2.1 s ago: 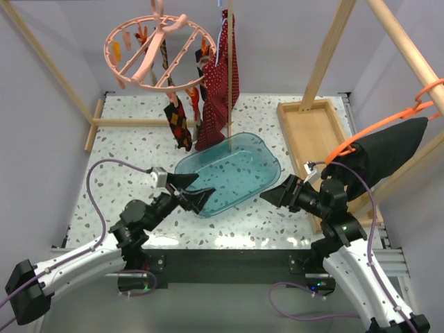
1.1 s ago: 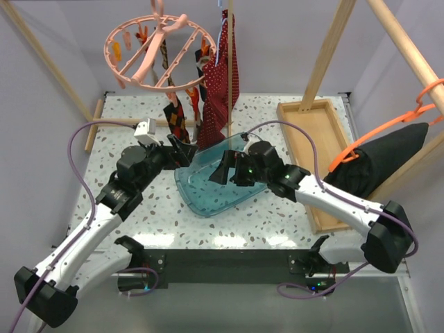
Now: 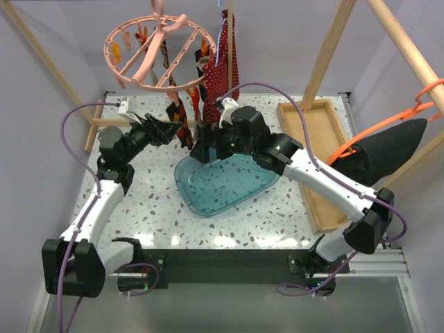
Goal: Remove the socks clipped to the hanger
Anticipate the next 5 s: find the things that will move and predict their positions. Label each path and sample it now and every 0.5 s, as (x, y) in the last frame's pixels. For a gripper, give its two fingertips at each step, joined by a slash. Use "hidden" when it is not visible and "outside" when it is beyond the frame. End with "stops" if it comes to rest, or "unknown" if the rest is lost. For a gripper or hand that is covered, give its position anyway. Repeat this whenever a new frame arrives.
red and black argyle sock: (180, 123) (178, 125) (177, 126) (178, 129) (180, 131) (184, 132) (185, 139) (187, 140) stops
robot's left gripper: (170, 123)/(181, 123) (174, 126)/(180, 125) (174, 124)/(174, 124) (175, 123)/(175, 123) (176, 126)/(176, 126) (174, 129)/(178, 129) (157, 121)/(171, 120) (152, 116)/(170, 115) (161, 104)/(175, 104) (164, 97)/(176, 97) (173, 95)/(178, 95)
robot's right gripper: (191, 153)/(212, 146) (199, 165)/(219, 157) (194, 168)/(214, 158) (182, 162)/(201, 149) (174, 158)/(190, 146) (181, 150)/(181, 150) (186, 153)/(186, 153) (187, 156)/(187, 156) stops

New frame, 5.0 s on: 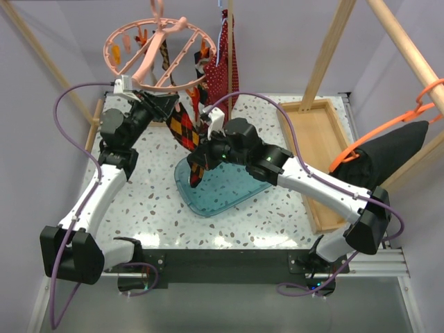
red and black argyle sock: (189, 142) (203, 155) (224, 159) (238, 169) stops
beige and red reindeer sock: (196, 117) (195, 118) (195, 118) (197, 118) (198, 118) (201, 119) (202, 122) (203, 126) (204, 131) stops
navy sock with yellow buckle: (203, 83) (204, 85) (203, 89) (204, 91) (205, 92) (207, 94) (207, 95) (206, 93) (205, 89) stops
navy sock with yellow buckle: (200, 71) (201, 73) (200, 77) (200, 78) (201, 79) (201, 81) (201, 81) (201, 80) (200, 75) stops
robot's left gripper: (173, 95)/(177, 95) (172, 94)/(173, 94) (175, 94)/(176, 94) (176, 93)/(177, 94) (177, 93)/(179, 93) (180, 92)/(181, 92) (179, 94)/(181, 94) (168, 105)/(180, 106) (181, 102)/(191, 104) (191, 101)/(199, 97) (187, 103)/(197, 96)
robot's right gripper: (189, 158)/(189, 158) (200, 160)/(200, 160) (215, 145)/(223, 143) (203, 146)/(222, 139) (189, 137)/(204, 130) (189, 131)/(203, 127) (200, 127)/(200, 127) (199, 133)/(199, 133) (201, 137)/(201, 137) stops

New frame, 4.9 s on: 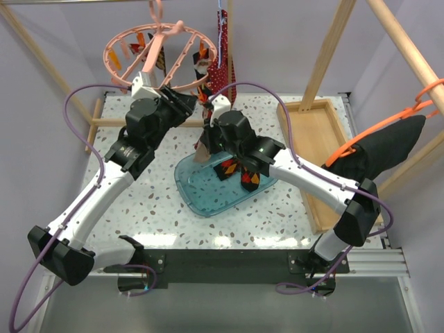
beige and red reindeer sock: (205, 133) (205, 133) (205, 133) (203, 135) (206, 136) (212, 134) (220, 131) (217, 138) (213, 138) (210, 139) (217, 166)
navy sock with yellow buckle: (205, 87) (205, 87) (205, 87) (205, 87) (205, 86) (206, 88) (212, 91) (215, 91) (210, 88) (208, 86) (207, 90)
robot's left gripper: (187, 103)/(195, 97) (192, 105)/(204, 96) (192, 97)/(205, 88) (193, 94)/(200, 90) (197, 92)/(200, 90) (197, 93)/(200, 92) (201, 97)/(204, 96) (198, 97)/(209, 97) (193, 96)/(208, 92) (195, 99)/(200, 96) (193, 97)/(196, 95)
robot's right gripper: (202, 138)/(202, 138) (201, 137)/(201, 137) (200, 138)/(200, 138) (199, 139)/(199, 139) (206, 144)/(206, 144) (218, 148)/(218, 148) (235, 145)/(235, 145) (218, 147)/(218, 147) (213, 145)/(213, 145) (212, 145)/(212, 145) (218, 154)/(218, 154)

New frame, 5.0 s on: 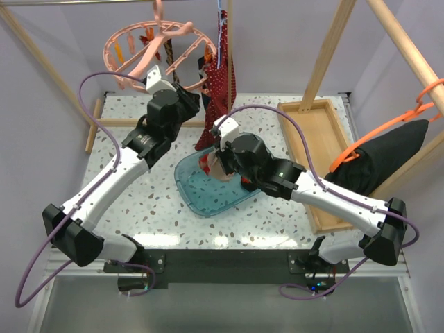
beige and red reindeer sock: (216, 166) (230, 175) stops
navy sock with yellow buckle: (207, 90) (209, 95) (204, 99) (188, 114) (182, 117) (182, 118) (181, 117) (182, 117) (181, 115) (185, 125) (182, 120)
pink round clip hanger: (160, 56) (159, 60) (159, 59) (156, 55) (145, 57) (139, 58) (140, 58) (141, 58) (141, 58) (149, 56) (144, 58)
robot's left gripper: (193, 97)/(197, 95) (192, 99)/(196, 99) (177, 99)/(182, 99) (146, 97)/(151, 96) (131, 88)/(137, 87) (129, 86)/(134, 84) (130, 86)/(135, 85) (133, 87)/(139, 86) (135, 88)/(140, 87) (143, 110)/(157, 108) (165, 113)/(175, 111)
robot's right gripper: (217, 153)/(217, 153) (227, 157)/(231, 155) (211, 161)/(226, 153) (177, 135)/(185, 129) (172, 128)/(187, 119) (176, 127)/(195, 116) (175, 128)/(191, 119) (171, 134)/(186, 124) (182, 126)/(182, 126) (178, 137)/(178, 137) (185, 140)/(185, 140)

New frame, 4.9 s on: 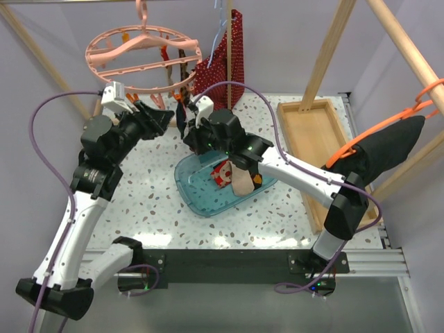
navy sock with yellow buckle: (181, 119) (185, 126) (183, 124) (183, 125) (183, 124) (184, 125) (183, 134) (183, 138) (182, 140) (182, 140) (184, 143)
robot's left gripper: (162, 113)/(172, 111) (172, 109)/(187, 106) (174, 105)/(189, 100) (165, 101)/(181, 95) (159, 99)/(175, 94) (156, 100)/(172, 95) (162, 103)/(179, 98) (174, 104)/(188, 98) (178, 97)/(191, 90) (182, 94)/(189, 90) (182, 92)/(186, 90)
robot's right gripper: (184, 139)/(184, 139) (185, 143)/(187, 142) (189, 147)/(195, 143) (174, 151)/(190, 139) (176, 135)/(187, 129) (183, 126)/(183, 126) (181, 130)/(181, 130) (179, 134)/(179, 134) stops

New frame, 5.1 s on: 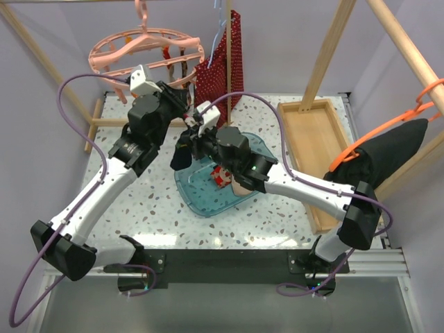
navy sock with yellow buckle: (185, 144) (206, 160) (229, 161) (226, 168) stops
navy sock with yellow buckle: (191, 98) (191, 103) (187, 104) (178, 120) (175, 118) (175, 117) (179, 117) (180, 124) (183, 127) (182, 133) (182, 133)
pink round clip hanger: (146, 59) (142, 60) (135, 50) (138, 51) (133, 51) (133, 52) (133, 52) (142, 55) (142, 58) (139, 56) (142, 54)
robot's left gripper: (180, 92)/(184, 90) (166, 91)/(171, 89) (136, 96)/(141, 94) (124, 89)/(130, 87) (119, 84)/(124, 82) (117, 81)/(123, 79) (119, 82)/(125, 80) (129, 92)/(142, 89) (153, 95)/(166, 95) (179, 99)/(191, 96) (160, 96)/(172, 89)
robot's right gripper: (182, 136)/(182, 136) (204, 150)/(204, 150) (226, 153)/(228, 152) (189, 147)/(209, 132) (162, 135)/(179, 124) (169, 122)/(184, 112) (176, 116)/(181, 113) (177, 119)/(177, 119) (179, 121)/(179, 121) (177, 130)/(177, 130) (177, 127)/(177, 127)

